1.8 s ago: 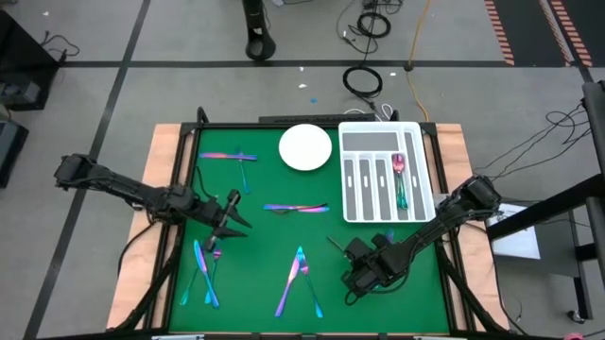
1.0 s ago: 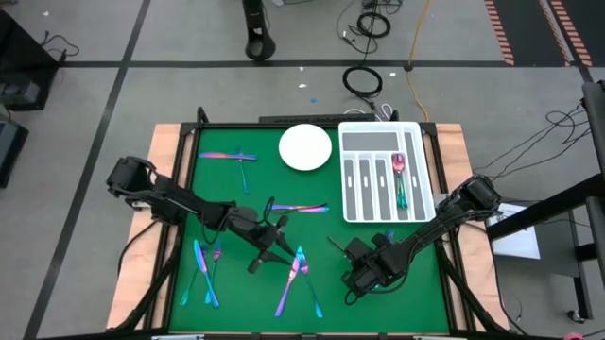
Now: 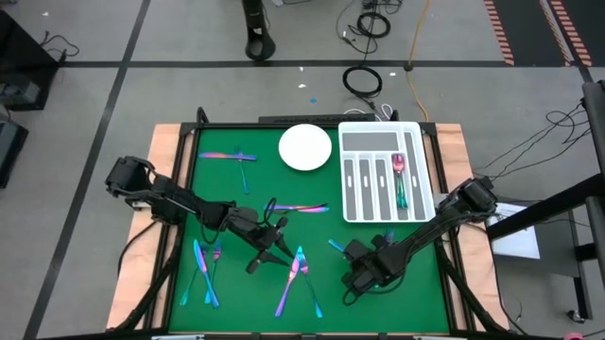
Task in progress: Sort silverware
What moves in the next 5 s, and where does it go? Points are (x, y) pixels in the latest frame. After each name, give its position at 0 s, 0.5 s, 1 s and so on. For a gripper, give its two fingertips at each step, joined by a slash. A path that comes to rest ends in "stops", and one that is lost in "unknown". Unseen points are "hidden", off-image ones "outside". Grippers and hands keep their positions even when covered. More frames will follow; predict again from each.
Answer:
iridescent table knife: (357, 263) (354, 266) (354, 267) (354, 267) (355, 266) (354, 267) (346, 266) (342, 264) (342, 264) (342, 264) (337, 262)
robot's right gripper: (357, 264)/(357, 263) (355, 262)/(355, 262) (349, 269)/(353, 264) (345, 268)/(350, 263) (352, 267)/(356, 263) (353, 265)/(354, 264) (339, 260)/(340, 259) (336, 260)/(339, 256) (337, 262)/(342, 255) (343, 263)/(347, 258) (335, 260)/(336, 259)

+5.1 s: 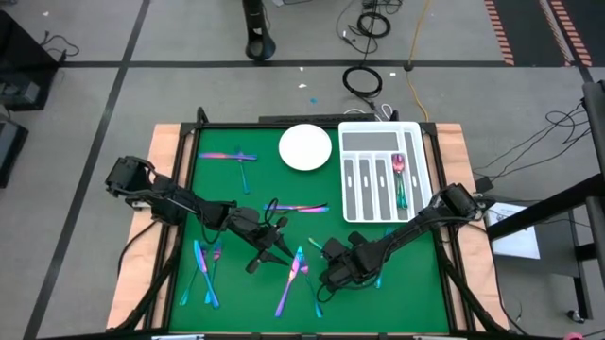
robot's left gripper: (293, 258)/(289, 265) (293, 258)/(289, 265) (308, 235)/(304, 242) (311, 233)/(310, 236) (310, 231)/(310, 231) (308, 237)/(307, 237) stops
robot's right gripper: (333, 258)/(333, 258) (331, 246)/(331, 246) (338, 260)/(340, 258) (342, 266)/(346, 261) (339, 255)/(342, 251) (338, 255)/(342, 250) (332, 258)/(335, 253) (329, 256)/(332, 251) (325, 257)/(333, 247) (333, 264)/(341, 255) (334, 264)/(340, 257)

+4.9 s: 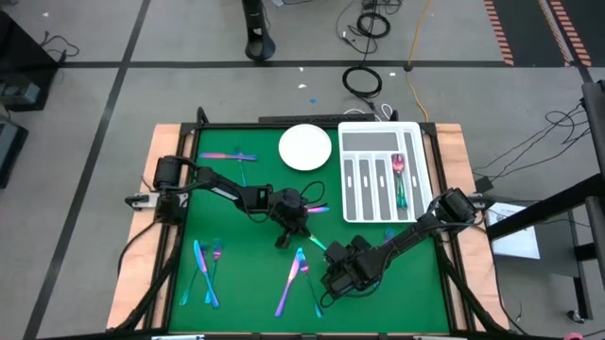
robot's left gripper: (305, 237)/(304, 237) (305, 238)/(304, 238) (305, 239)/(305, 239) (305, 240)/(304, 240) (304, 239)/(304, 239) (308, 237)/(307, 238) (303, 228)/(300, 233) (294, 220)/(291, 226) (318, 233)/(315, 239) stops
robot's right gripper: (333, 265)/(341, 256) (337, 261)/(338, 260) (336, 260)/(337, 258) (331, 260)/(338, 253) (335, 256)/(338, 253) (336, 255)/(337, 254) (341, 249)/(341, 249) stops

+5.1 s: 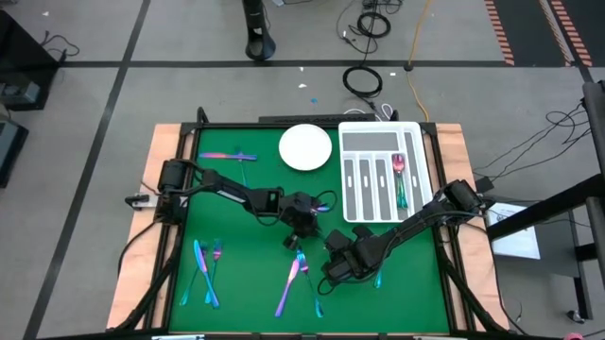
iridescent table knife: (338, 254) (340, 252) (338, 247) (344, 217) (350, 186) (349, 178) (346, 176) (345, 174) (345, 173) (345, 170) (346, 176)
robot's left gripper: (320, 230)/(317, 235) (318, 232)/(318, 233) (318, 232)/(318, 232) (320, 224)/(320, 224) (333, 188)/(332, 189) (324, 208)/(324, 208) (327, 198)/(327, 199) (327, 194)/(327, 195) (327, 192)/(327, 192) (327, 190)/(327, 191) (327, 196)/(327, 197)
robot's right gripper: (338, 247)/(338, 247) (339, 246)/(339, 246) (335, 247)/(340, 240) (335, 233)/(341, 226) (338, 252)/(344, 243) (350, 216)/(357, 209) (341, 197)/(349, 191) (338, 187)/(348, 182) (335, 182)/(344, 178) (333, 176)/(342, 173) (331, 172)/(341, 170)

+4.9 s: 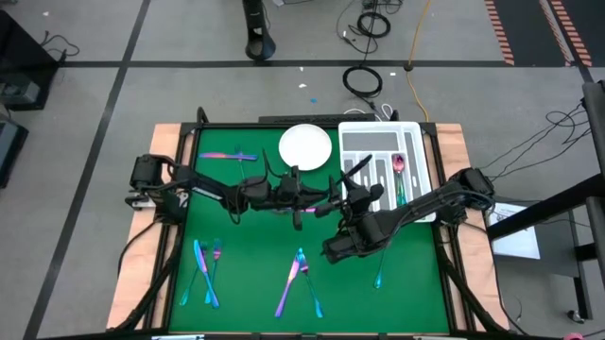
iridescent table knife: (347, 176) (344, 178) (342, 180) (366, 161) (379, 165) (382, 174) (383, 178) (384, 179) (384, 180) (384, 181) (384, 186)
robot's left gripper: (327, 196)/(327, 197) (327, 195)/(327, 197) (327, 189)/(328, 198) (318, 191)/(318, 200) (286, 188)/(287, 197) (279, 209)/(278, 219) (275, 211)/(273, 221) (255, 208)/(253, 218) stops
robot's right gripper: (332, 173)/(341, 170) (334, 172)/(336, 171) (336, 171)/(336, 171) (364, 162)/(364, 162) (379, 172)/(379, 171) (382, 185)/(382, 185) (382, 187)/(382, 187) (382, 187)/(384, 187) (382, 188)/(388, 188) (387, 190)/(388, 190) (385, 198)/(386, 198)

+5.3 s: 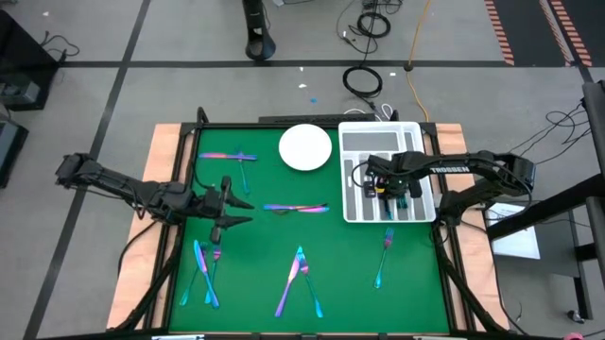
robot's left gripper: (254, 209)/(252, 219) (254, 211)/(252, 222) (258, 216)/(256, 226) (263, 199)/(265, 208) (266, 193)/(268, 201) (268, 197)/(269, 205) (268, 201)/(269, 209) stops
robot's right gripper: (383, 199)/(388, 198) (379, 190)/(388, 188) (335, 184)/(341, 180) (308, 194)/(312, 186) (291, 190)/(293, 182) (292, 200)/(293, 192) (295, 204)/(296, 195) (295, 205)/(297, 197) (296, 206)/(298, 198) (294, 204)/(295, 195) (294, 209)/(295, 201)

